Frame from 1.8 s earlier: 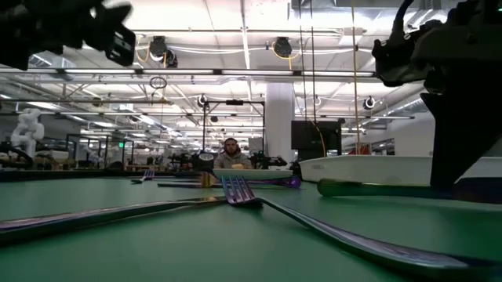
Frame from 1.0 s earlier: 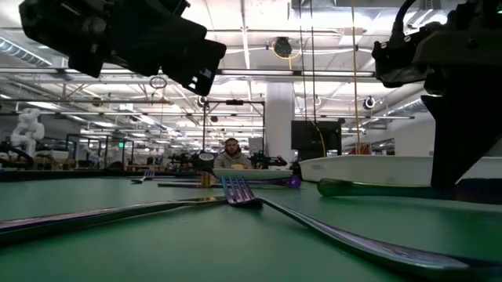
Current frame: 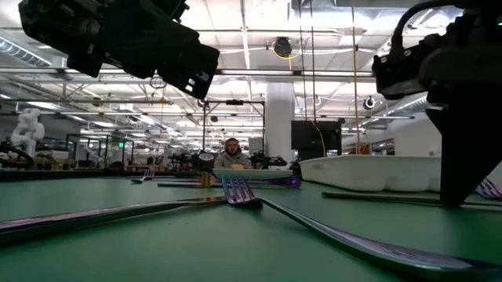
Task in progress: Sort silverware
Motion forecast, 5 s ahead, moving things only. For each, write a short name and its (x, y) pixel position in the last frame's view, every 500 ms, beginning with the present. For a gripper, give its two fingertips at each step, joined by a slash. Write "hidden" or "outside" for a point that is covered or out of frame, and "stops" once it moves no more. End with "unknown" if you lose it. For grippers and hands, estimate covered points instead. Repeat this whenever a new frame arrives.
iridescent table knife: (431, 201) (430, 203) (430, 204) (429, 204) (428, 204) (424, 203) (408, 203) (398, 203) (398, 203) (399, 203) (391, 199)
robot's left gripper: (214, 56)/(194, 41) (214, 56)/(194, 41) (214, 56)/(194, 41) (214, 57)/(194, 43) (214, 60)/(194, 46) (213, 64)/(193, 50) stops
robot's right gripper: (456, 207)/(456, 207) (439, 185)/(439, 185) (432, 182)/(439, 185) (416, 195)/(423, 198) (450, 236)/(454, 233) (446, 230)/(447, 229) (376, 178)/(377, 178) (366, 175)/(372, 176) (371, 194)/(380, 194) (401, 235)/(405, 231) (364, 202)/(365, 202)

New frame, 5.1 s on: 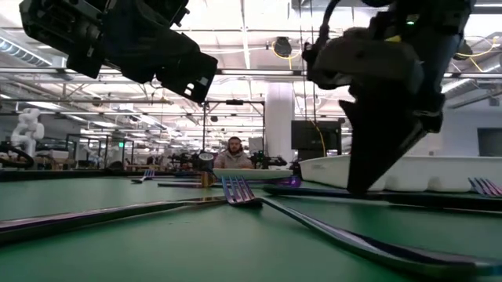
iridescent table knife: (387, 197) (375, 202) (375, 202) (375, 202) (375, 202) (375, 202) (375, 202) (376, 201) stops
robot's left gripper: (213, 65)/(192, 51) (212, 65)/(193, 51) (260, 94)/(250, 88) (269, 166)/(265, 165) (266, 183)/(266, 183) (259, 182)/(259, 182) (257, 184)/(257, 184) (255, 193)/(255, 193) (252, 207)/(251, 207) stops
robot's right gripper: (353, 195)/(353, 195) (333, 187)/(334, 187) (369, 134)/(372, 135) (394, 120)/(400, 125) (365, 124)/(371, 126) (363, 125)/(370, 127) (347, 154)/(353, 155) (334, 154)/(341, 155) (322, 185)/(338, 183) (361, 199)/(376, 196) (365, 232)/(378, 224)

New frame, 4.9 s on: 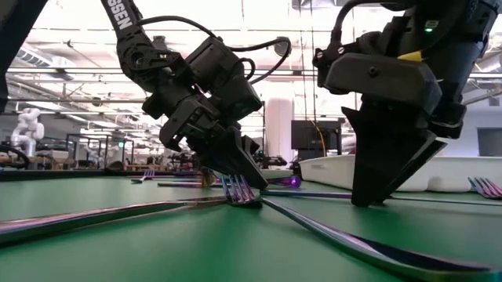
iridescent table knife: (378, 198) (380, 203) (380, 204) (378, 199) (384, 196) (389, 192) (397, 179) (395, 173) (394, 169) stops
robot's left gripper: (250, 207)/(249, 207) (250, 207)/(249, 207) (250, 205)/(250, 205) (250, 201)/(249, 201) (250, 200)/(249, 200) (259, 184)/(257, 183) (250, 92)/(241, 85) (226, 108)/(218, 103) (286, 142)/(279, 143) (300, 165)/(294, 168) (295, 175)/(289, 179)
robot's right gripper: (363, 231)/(378, 223) (373, 228)/(375, 228) (367, 221)/(370, 219) (350, 222)/(363, 215) (358, 218)/(364, 215) (360, 214)/(361, 214) (366, 175)/(366, 175) (369, 169)/(369, 169) (357, 167)/(357, 167) stops

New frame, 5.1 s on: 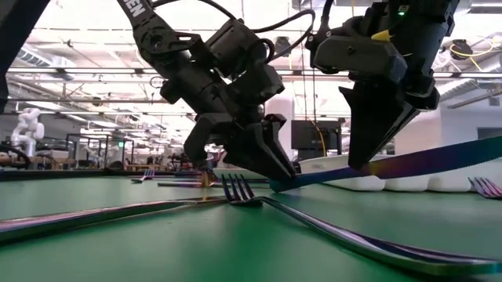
iridescent table knife: (392, 167) (392, 166) (392, 168) (355, 92) (318, 17) (310, 2) stops
robot's left gripper: (293, 179)/(287, 182) (288, 191)/(288, 191) (288, 191)/(288, 191) (290, 162)/(290, 162) (304, 51)/(304, 51) (293, 1)/outside (296, 31)/(296, 29) (295, 35)/(295, 33) (294, 38)/(294, 37) (293, 41)/(294, 40) (295, 34)/(296, 33)
robot's right gripper: (353, 166)/(353, 166) (356, 166)/(356, 166) (345, 174)/(354, 171) (328, 53)/(339, 58) outside outside/(358, 9) outside (311, 0)/(325, 7) (304, 6)/(318, 13) (299, 12)/(313, 19) (296, 15)/(310, 21)

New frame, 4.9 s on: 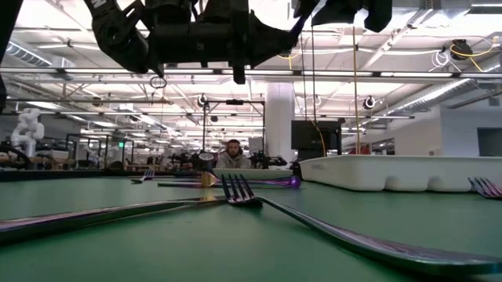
iridescent table knife: (310, 4) (312, 9) (314, 15) (352, 28) (385, 94) (401, 144) hidden hidden hidden hidden hidden
robot's left gripper: (295, 36)/(296, 35) (295, 35)/(296, 33) (294, 47)/(297, 37) (278, 81)/(281, 72) (221, 69)/(221, 59) (201, 45)/(194, 31) (193, 36)/(185, 22) (155, 19)/(144, 5) stops
robot's right gripper: (296, 15)/(310, 22) (300, 17)/(302, 18) (302, 18)/(303, 18) (341, 35)/(341, 35) (375, 108)/(375, 108) (396, 166)/(396, 166) (398, 180)/(399, 180) (400, 183)/(402, 183) (400, 183)/(411, 183) (410, 184)/(414, 184) (417, 183)/(419, 183)

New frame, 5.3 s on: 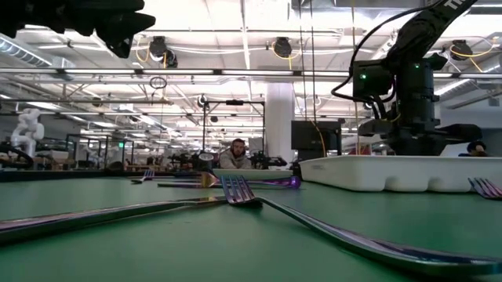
robot's left gripper: (154, 18)/(142, 3) (151, 19)/(139, 4) (152, 46)/(139, 34) (168, 127)/(166, 124) (176, 146)/(176, 143) (178, 141)/(176, 138) (176, 141)/(173, 138) (174, 140)/(170, 136) (179, 132)/(175, 129) stops
robot's right gripper: (412, 183)/(423, 183) (395, 155)/(410, 155) (306, 88)/(317, 97) (258, 102)/(265, 106) (224, 153)/(229, 152) (223, 167)/(228, 164) (227, 172)/(232, 169) (229, 173)/(233, 170) (231, 174)/(235, 171) (226, 171)/(230, 168) (225, 180)/(229, 176)

